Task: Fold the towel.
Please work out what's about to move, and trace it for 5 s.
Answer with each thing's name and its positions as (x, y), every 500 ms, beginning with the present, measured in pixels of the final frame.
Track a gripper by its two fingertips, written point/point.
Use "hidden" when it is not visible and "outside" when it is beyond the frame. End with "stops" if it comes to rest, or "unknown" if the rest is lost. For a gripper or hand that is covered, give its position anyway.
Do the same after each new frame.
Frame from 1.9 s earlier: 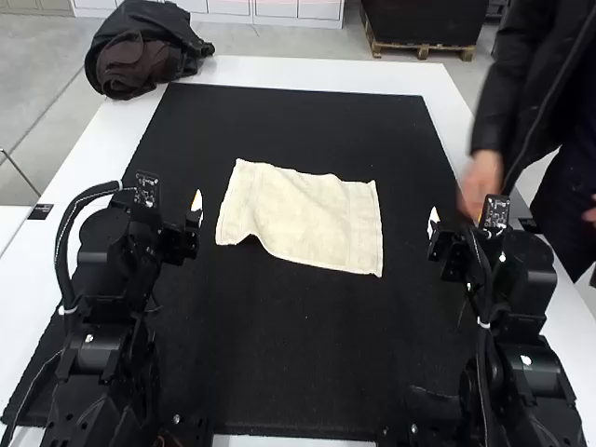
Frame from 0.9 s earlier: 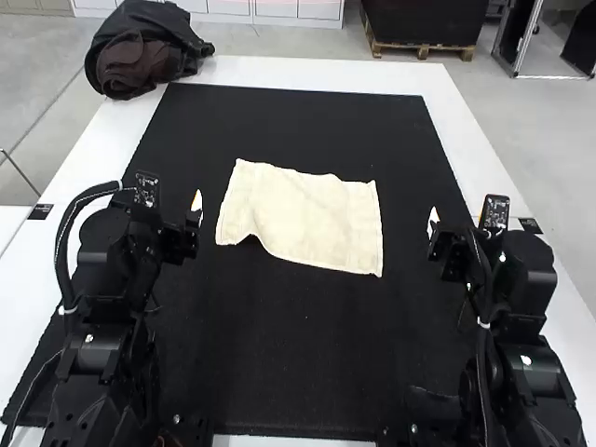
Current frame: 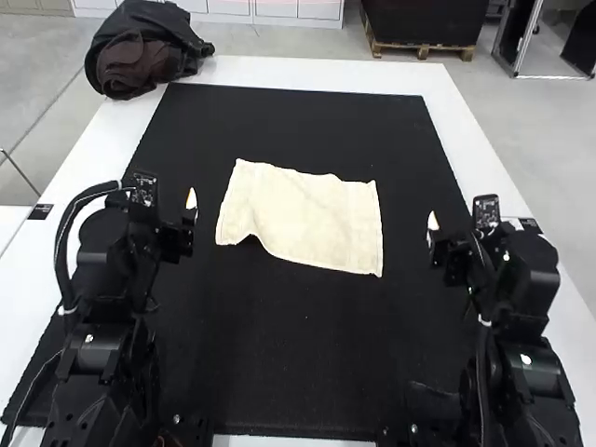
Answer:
robot's left gripper: (143, 184)/(191, 192) (143, 184)/(191, 192) (143, 184)/(191, 192) (123, 147)/(177, 153) (103, 48)/(163, 55) (164, 132)/(206, 138) (205, 180)/(240, 189) (210, 179)/(243, 185) (210, 170)/(242, 175) (212, 177)/(242, 181) (213, 179)/(243, 184)
robot's right gripper: (436, 213)/(482, 203) (432, 216)/(478, 204) (432, 216)/(478, 204) (438, 195)/(487, 178) (466, 101)/(524, 87) (436, 133)/(476, 132) (392, 190)/(425, 186) (379, 194)/(411, 190) (368, 195)/(397, 190) (362, 201)/(390, 197) (361, 197)/(388, 192)

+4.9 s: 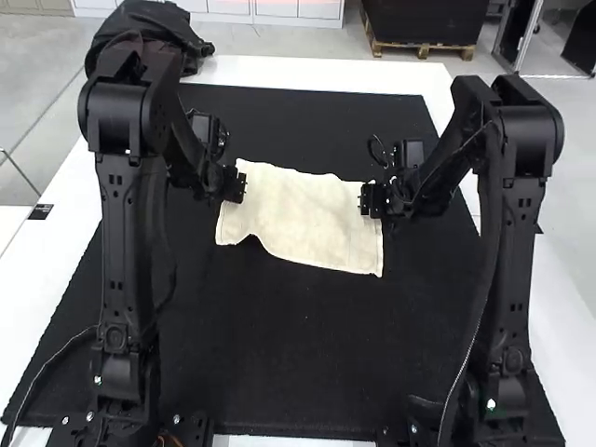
cream towel: (304, 217) (304, 217) (304, 217) (303, 216) (302, 216) (301, 218) (300, 219) (299, 218) (298, 216) (296, 226) (292, 235)
robot's left gripper: (213, 178)/(243, 183) (213, 182)/(243, 186) (235, 187)/(235, 187) (235, 185)/(235, 185) (231, 175)/(231, 175) (228, 184)/(228, 184) (225, 172)/(225, 172) (222, 177)/(222, 177) (215, 174)/(215, 174) (212, 192)/(212, 192) (203, 204)/(203, 204)
robot's right gripper: (361, 197)/(388, 192) (360, 197)/(388, 192) (372, 194)/(372, 194) (373, 193)/(373, 193) (379, 182)/(379, 182) (379, 173)/(379, 173) (379, 175)/(379, 175) (382, 165)/(382, 165) (387, 176)/(387, 176) (387, 194)/(387, 194) (383, 213)/(383, 213)

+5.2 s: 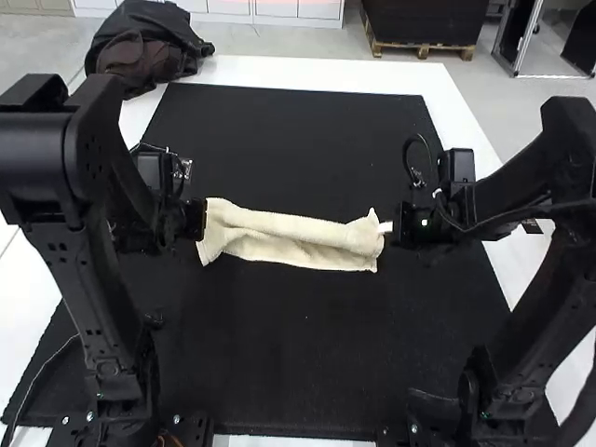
robot's left gripper: (201, 209)/(201, 209) (202, 224)/(202, 224) (183, 232)/(211, 236) (178, 227)/(213, 232) (176, 205)/(212, 208) (174, 190)/(210, 192) (171, 183)/(209, 184) (169, 176)/(207, 177) (169, 176)/(207, 176) (168, 176)/(207, 176) (166, 181)/(205, 181)
robot's right gripper: (382, 223)/(382, 223) (384, 234)/(384, 234) (381, 244)/(400, 243) (379, 239)/(407, 237) (381, 234)/(410, 231) (370, 245)/(397, 241) (358, 247)/(384, 241) (356, 247)/(381, 242) (364, 248)/(364, 248) (375, 227)/(375, 227) (361, 218)/(361, 218)

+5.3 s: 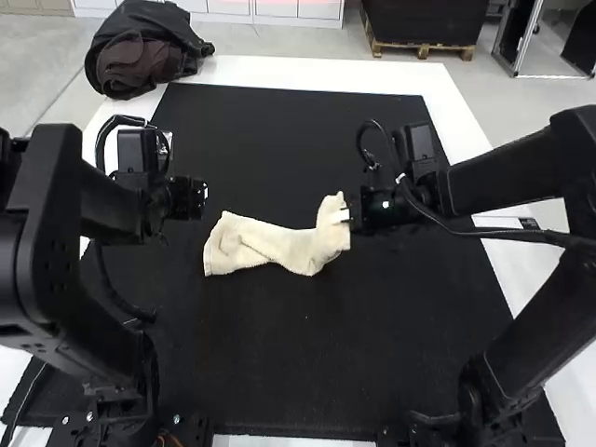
cream towel: (277, 242) (266, 242) (257, 243) (250, 243) (248, 242) (245, 243) stops
robot's left gripper: (164, 186)/(203, 185) (163, 188)/(202, 186) (159, 190)/(198, 187) (149, 192)/(189, 187) (145, 194)/(185, 188) (142, 188)/(182, 182) (142, 188)/(182, 182) (142, 192)/(183, 186) (142, 192)/(183, 186) (142, 187)/(182, 181) (139, 160)/(181, 154)
robot's right gripper: (336, 213)/(336, 213) (297, 214)/(297, 214) (262, 215)/(262, 215) (245, 218)/(245, 218) (229, 217)/(229, 217) (204, 202)/(227, 198) (232, 173)/(232, 173) (234, 196)/(234, 196) (235, 223)/(235, 223) (229, 245)/(229, 245) (249, 150)/(249, 150)

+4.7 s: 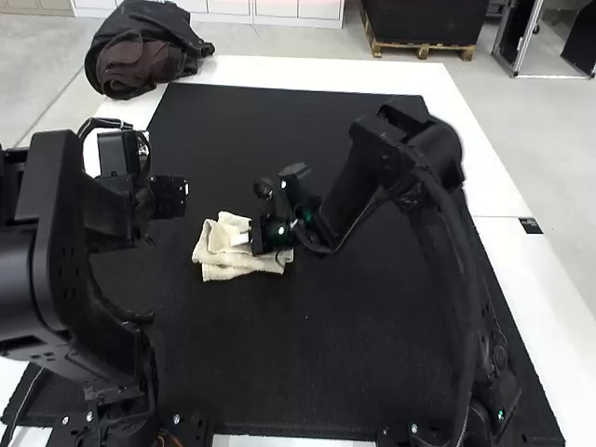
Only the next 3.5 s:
robot's left gripper: (142, 188)/(182, 181) (142, 133)/(184, 127) (157, 74)/(201, 69) (135, 22)/(189, 19) (77, 16)/(147, 21) (109, 76)/(174, 90) (144, 132)/(198, 152) (146, 167)/(196, 182)
robot's right gripper: (233, 234)/(233, 234) (262, 109)/(262, 109) (359, 10)/(359, 10) outside (502, 33)/(550, 13) (506, 103)/(571, 113) (475, 172)/(530, 181) (459, 205)/(509, 210)

